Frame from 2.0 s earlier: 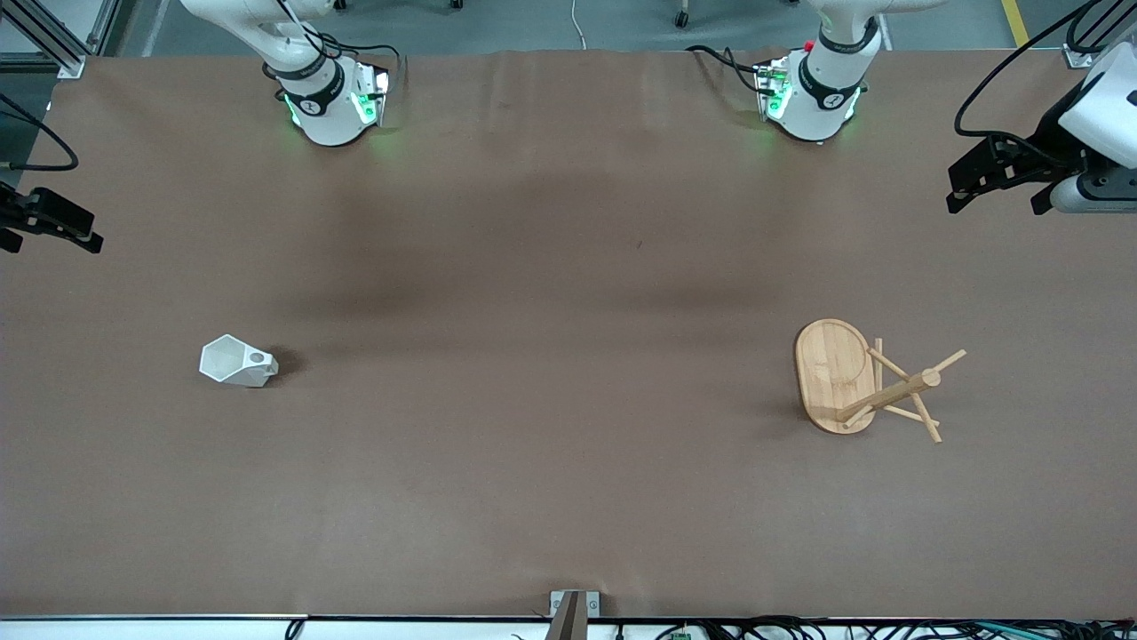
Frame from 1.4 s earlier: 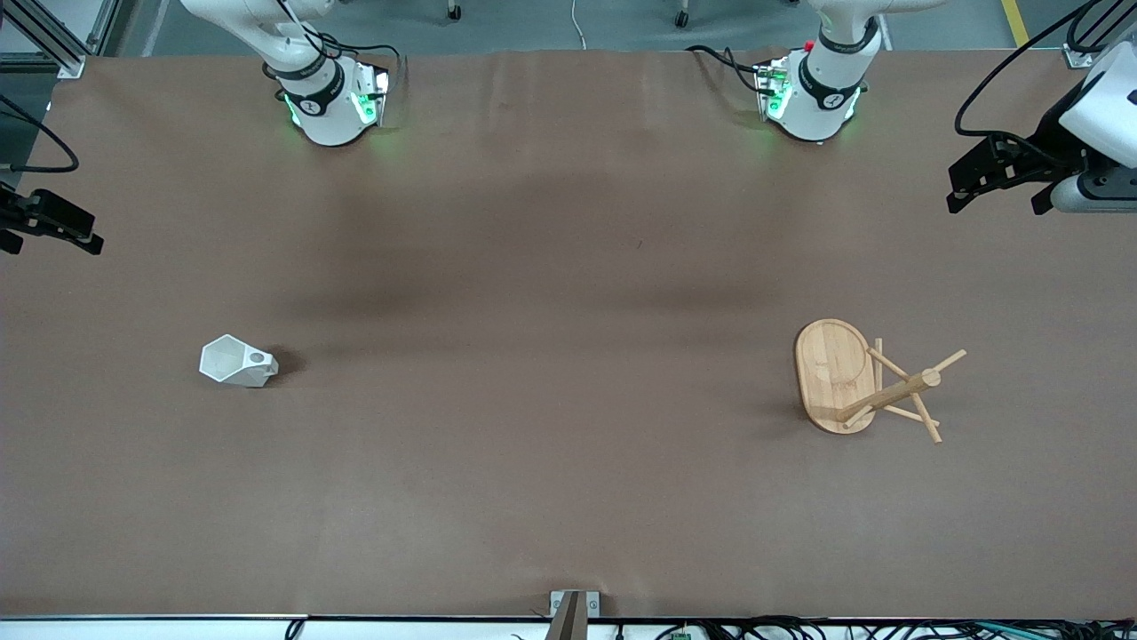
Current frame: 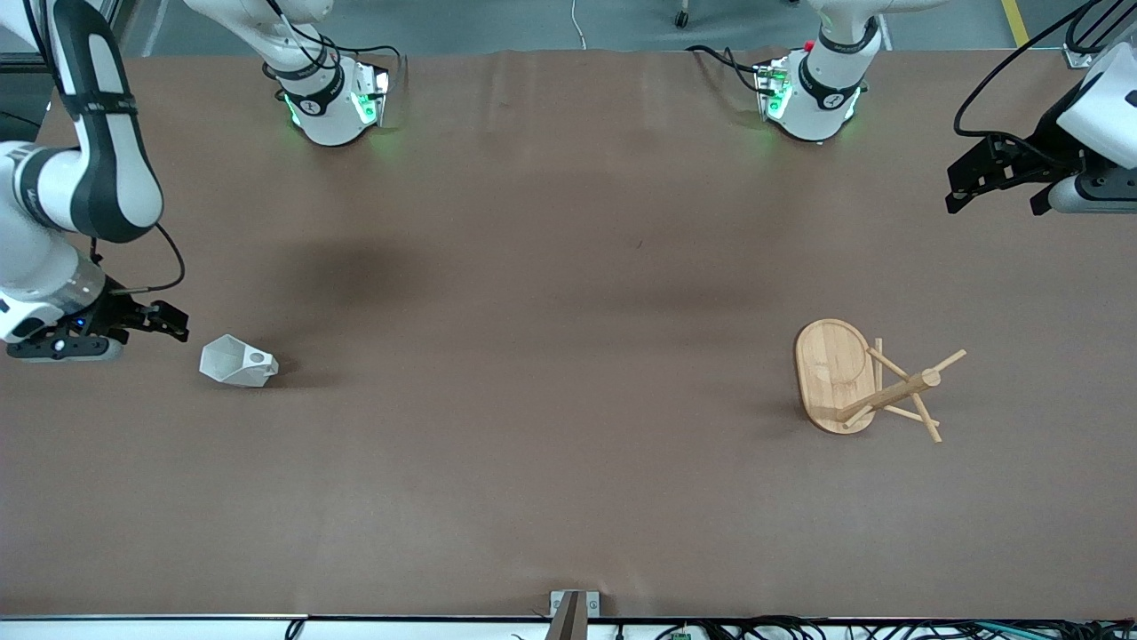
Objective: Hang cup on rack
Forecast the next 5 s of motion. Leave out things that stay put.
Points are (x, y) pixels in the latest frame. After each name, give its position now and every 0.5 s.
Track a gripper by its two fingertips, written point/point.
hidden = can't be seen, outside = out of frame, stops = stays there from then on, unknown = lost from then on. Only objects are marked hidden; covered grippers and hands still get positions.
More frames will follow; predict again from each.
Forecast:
white faceted cup: (236, 361) (236, 361) (236, 361) (236, 361) (217, 356) (218, 347) (318, 328) (433, 288) (504, 259) (555, 245) (565, 240)
robot's left gripper: (952, 208)/(1030, 210) (952, 208)/(1030, 209) (952, 208)/(1030, 209) (952, 208)/(1030, 209) (951, 208)/(1029, 209) (941, 207)/(1019, 211) (897, 202)/(974, 211) (754, 183)/(822, 209) (661, 167)/(715, 209) (639, 181)/(672, 236) (616, 185)/(640, 242)
robot's right gripper: (126, 338)/(181, 336) (150, 356)/(202, 354) (179, 361)/(223, 358) (205, 360)/(217, 359) (189, 359)/(192, 358) (180, 345)/(183, 344) (290, 333)/(292, 333) (413, 290)/(414, 289) (491, 261)/(492, 260) (537, 252)/(538, 251) (555, 238)/(556, 236)

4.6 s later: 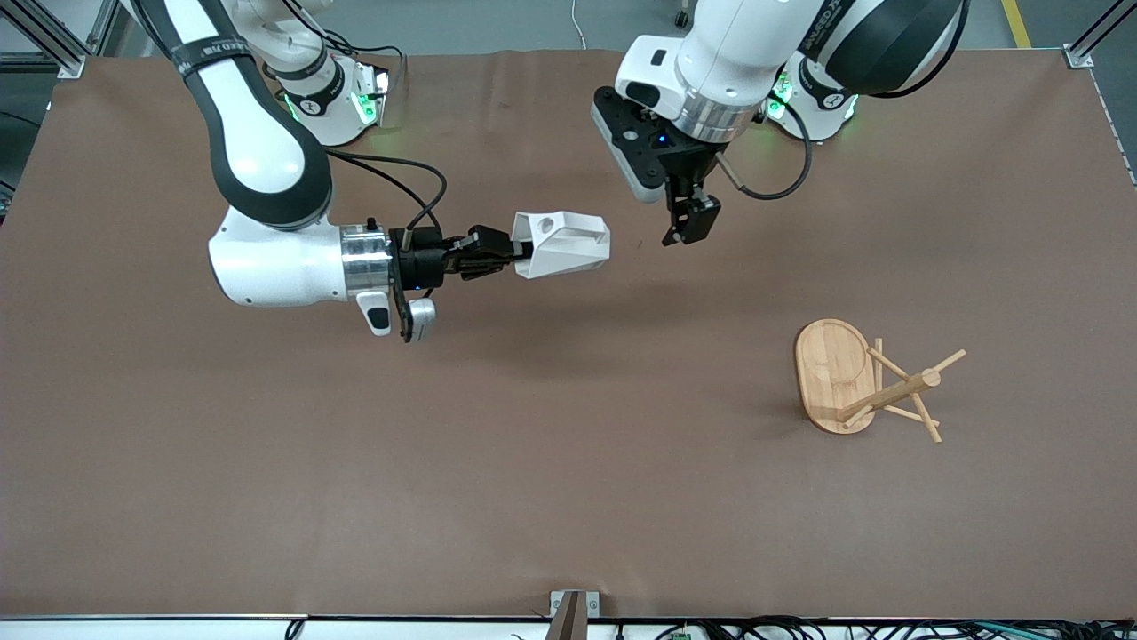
white faceted cup: (560, 244) (566, 239) (573, 235) (579, 231) (579, 233) (579, 236) (605, 251) (675, 289) (764, 329) (803, 344) (821, 350)
robot's left gripper: (637, 182)/(668, 238) (614, 184)/(638, 242) (603, 186)/(624, 244) (598, 198)/(618, 256) (597, 207)/(613, 254) (596, 210)/(612, 252) (618, 218)/(646, 256) (679, 252)/(722, 280) (745, 289)/(795, 309) (803, 306)/(853, 318) (801, 313)/(847, 322)
robot's right gripper: (539, 250)/(540, 249) (557, 236)/(558, 235) (559, 235)/(560, 233) (560, 234)/(561, 233) (559, 236)/(560, 235) (558, 238)/(561, 232) (470, 291)/(484, 267) (305, 357)/(335, 338) (145, 336)/(197, 324) (42, 268)/(112, 269) outside/(65, 203)

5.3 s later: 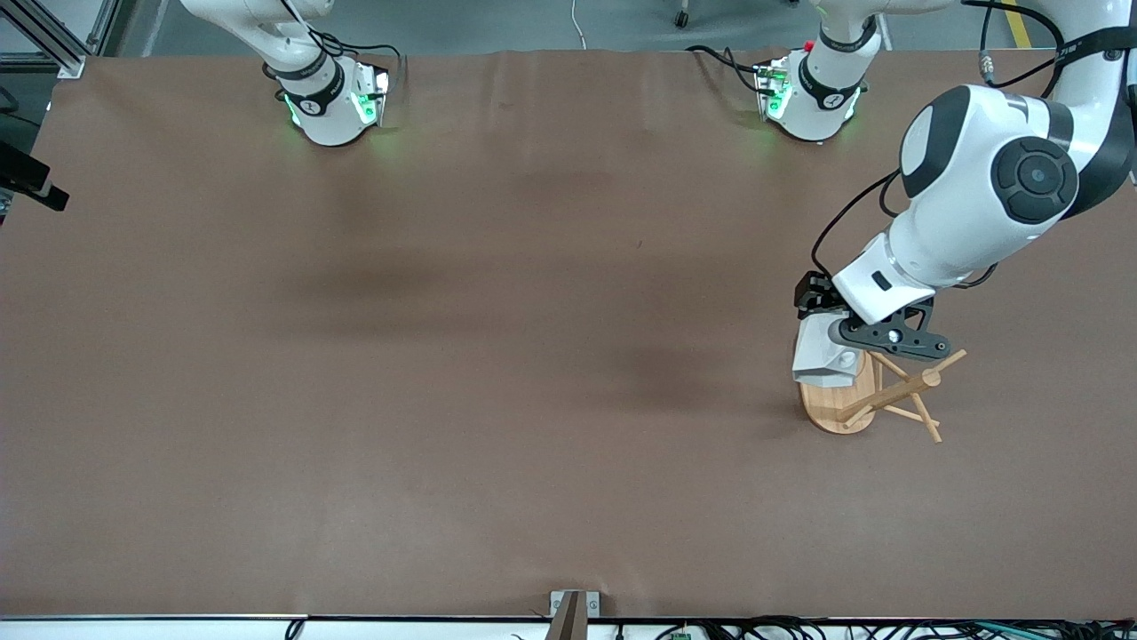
white faceted cup: (826, 350) (820, 350) (824, 355) (835, 360) (844, 363) (858, 365) (866, 371) (868, 379) stops
robot's left gripper: (803, 313)/(847, 322) (800, 311)/(840, 322) (801, 319)/(841, 331) (814, 324)/(854, 336) (827, 327)/(867, 339) (839, 329)/(878, 342) (852, 332)/(890, 345) (853, 333)/(902, 349) (871, 339)/(928, 357) (903, 315)/(965, 327) (943, 254)/(1015, 262)

